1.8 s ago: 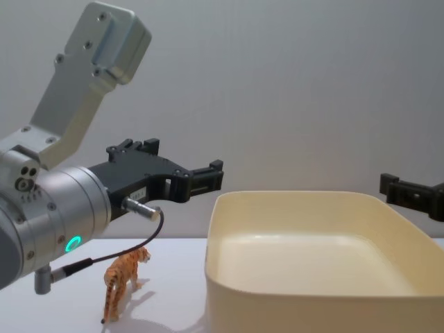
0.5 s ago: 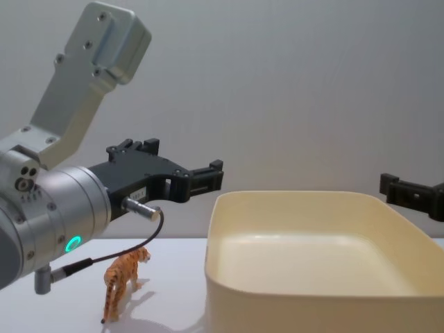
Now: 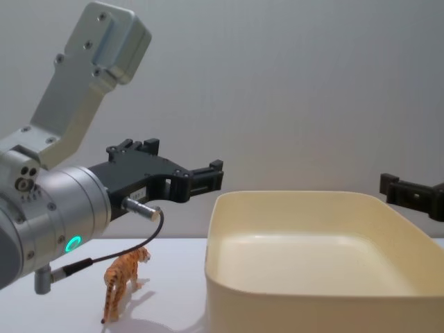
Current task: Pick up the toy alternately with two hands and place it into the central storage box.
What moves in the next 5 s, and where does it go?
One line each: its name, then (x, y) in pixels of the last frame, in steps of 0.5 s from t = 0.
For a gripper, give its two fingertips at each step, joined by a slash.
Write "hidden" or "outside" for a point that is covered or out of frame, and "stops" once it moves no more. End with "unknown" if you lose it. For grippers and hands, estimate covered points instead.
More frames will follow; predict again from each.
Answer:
orange striped toy tiger: (125, 276) (125, 276) (125, 276) (125, 276) (125, 276) (123, 275) (124, 265) (146, 226) (170, 197) (202, 213) (249, 242)
left gripper: (152, 147)/(218, 174) (145, 160)/(211, 185) (117, 187)/(185, 207) (103, 228)/(168, 248) (92, 265)/(152, 282) (98, 279)/(139, 289) (113, 277)/(132, 282) (136, 238)/(153, 243) (161, 205)/(178, 209) (192, 195)/(212, 199) (215, 186)/(244, 191)

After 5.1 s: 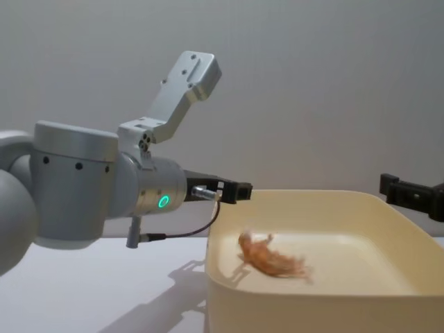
left gripper: (213, 185)/(248, 191) (211, 183)/(256, 191) (210, 182)/(262, 191) stops
right gripper: (385, 185)/(443, 173) (390, 185)/(443, 174) (393, 185)/(443, 175) outside outside outside outside outside outside outside (423, 160)/(440, 151)

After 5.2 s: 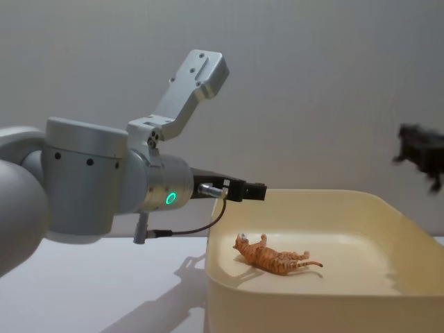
black toy animal: (426, 153) (357, 206) (288, 260) (274, 271) stops
right gripper: (423, 160)/(440, 151) (408, 146)/(441, 141) (394, 132)/(443, 131) outside outside outside outside outside outside outside outside

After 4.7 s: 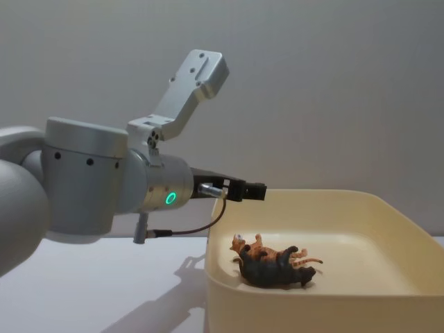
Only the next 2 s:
yellow toy animal: hidden hidden (393, 229) (389, 238) (384, 249)
right gripper: outside outside (382, 142)/(418, 142) (375, 136)/(421, 137) (368, 130)/(426, 132)

